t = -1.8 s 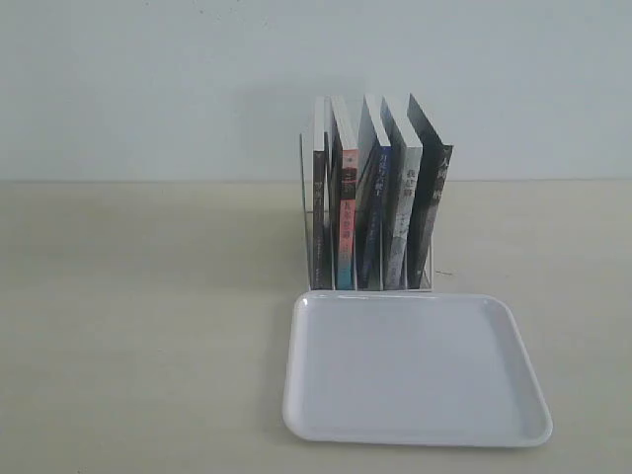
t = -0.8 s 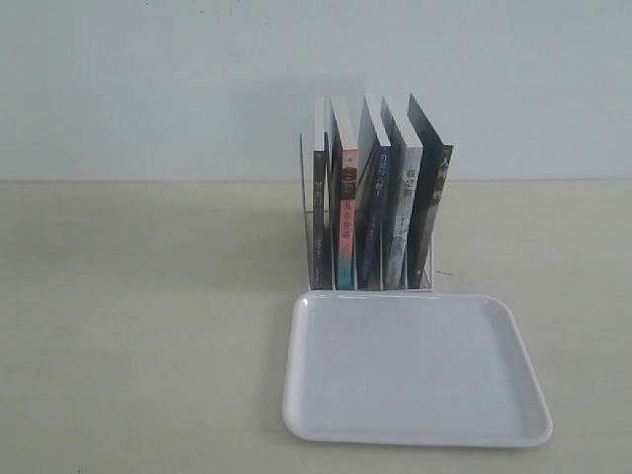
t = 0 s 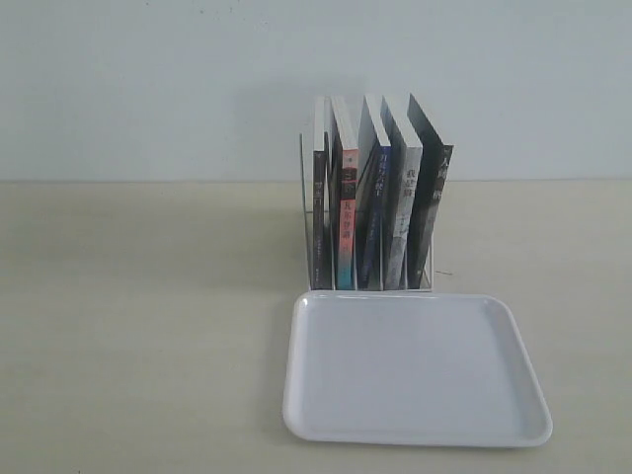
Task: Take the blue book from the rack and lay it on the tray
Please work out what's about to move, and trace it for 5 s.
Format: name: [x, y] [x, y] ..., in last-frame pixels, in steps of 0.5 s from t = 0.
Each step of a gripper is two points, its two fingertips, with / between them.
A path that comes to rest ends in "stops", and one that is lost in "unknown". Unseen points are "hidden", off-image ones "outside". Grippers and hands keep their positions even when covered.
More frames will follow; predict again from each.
grey-white book: [399, 196] [399, 196] [399, 196] [399, 196] [399, 196] [399, 196] [399, 196] [399, 195] [400, 191] [404, 175] [411, 139]
robot's right gripper: outside outside outside outside [625, 140]/[629, 140] [399, 88]/[402, 88] [411, 69]/[413, 68] [398, 111]/[426, 105] [394, 150]/[412, 146] [397, 144]/[414, 141] [421, 52]/[441, 47]

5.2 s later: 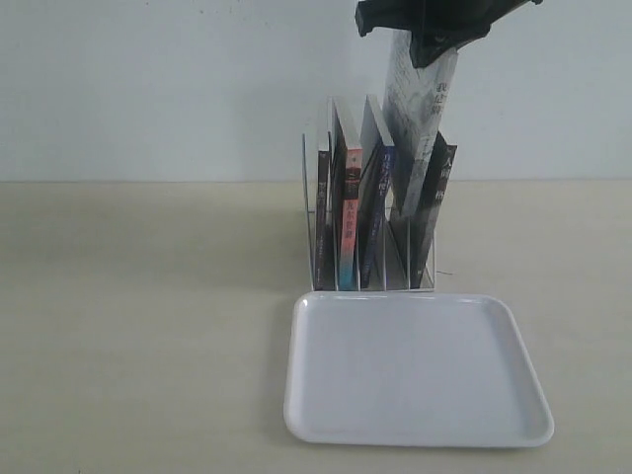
grey-white book: [415, 120] [415, 120] [408, 153] [407, 170] [406, 186] [405, 197] stops
robot's right gripper: [423, 56]/[443, 52] [423, 56]/[443, 52] [410, 94]/[429, 90] [401, 129]/[418, 125] [406, 97]/[432, 90] [384, 97]/[408, 94] [368, 109]/[392, 106] [347, 113]/[371, 110] [342, 132]/[365, 128] [342, 119]/[366, 116] [338, 138]/[361, 135]

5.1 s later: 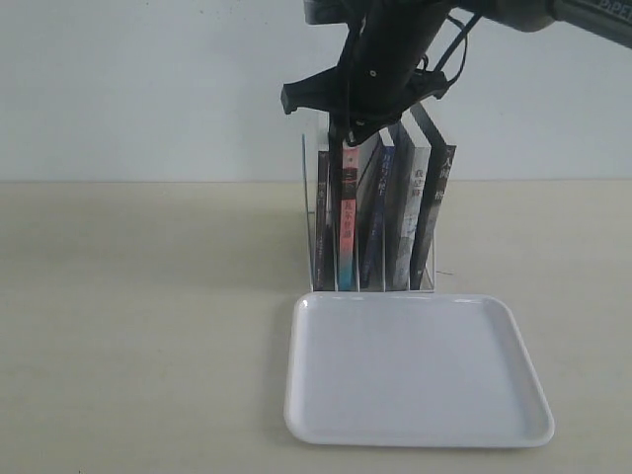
blue book: [375, 196] [375, 196] [375, 196] [375, 196] [375, 196] [375, 196] [375, 196] [375, 196] [375, 195] [377, 195] [380, 176]
pink and teal book: [347, 196] [348, 196] [350, 176] [350, 165] [348, 172] [348, 185] [348, 199] stops
robot's right gripper: [337, 141]/[360, 138] [341, 143]/[357, 141] [342, 111]/[359, 110] [349, 80]/[366, 79] [339, 91]/[355, 90] [335, 108]/[350, 106] [342, 81]/[368, 77] [379, 114]/[409, 107] [374, 143]/[403, 136] [380, 151]/[391, 149] [386, 135]/[397, 133]

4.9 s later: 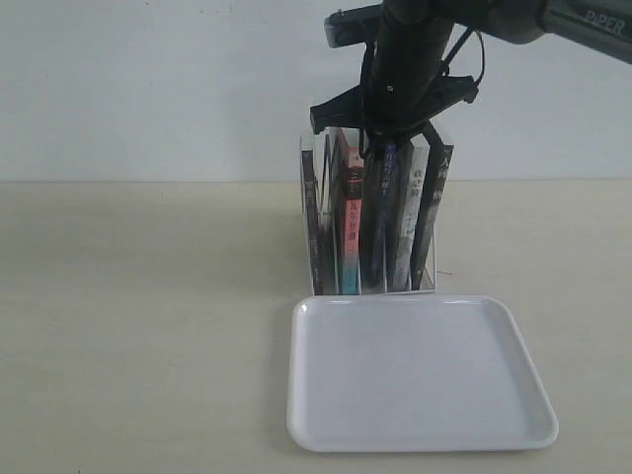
blue book: [379, 195] [383, 104] [390, 121] [397, 81] [421, 54] [562, 141] [513, 250] [483, 231] [432, 266] [417, 325] [427, 345]
robot's right gripper: [383, 148]/[394, 146] [401, 49]/[413, 46] [407, 67]/[419, 65] [419, 11]/[433, 9] outside outside [599, 249]/[616, 248] [539, 158]/[556, 156] [411, 258]/[424, 245] [384, 294]/[394, 280] [397, 326]/[405, 312]

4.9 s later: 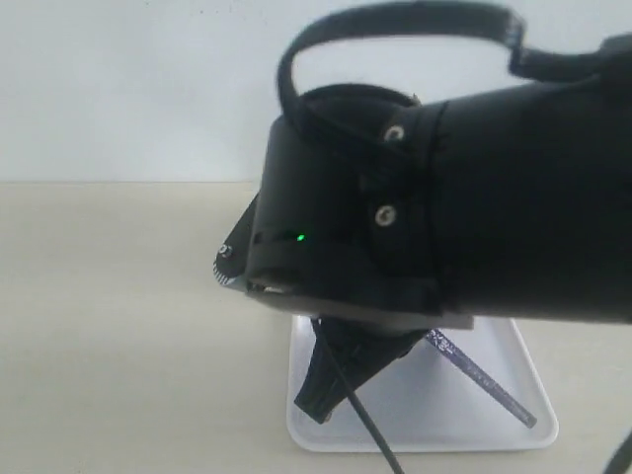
blue book: [427, 341] [427, 362] [430, 374] [431, 382] stops
robot's right gripper: [399, 313]/[408, 299] [394, 359]/[402, 345] [362, 393]/[405, 336] [339, 375]/[393, 326] [321, 315]/[322, 313] [317, 314]/[319, 312] [281, 298]/[283, 296] [249, 122]/[251, 121] [456, 38]/[459, 38] outside outside

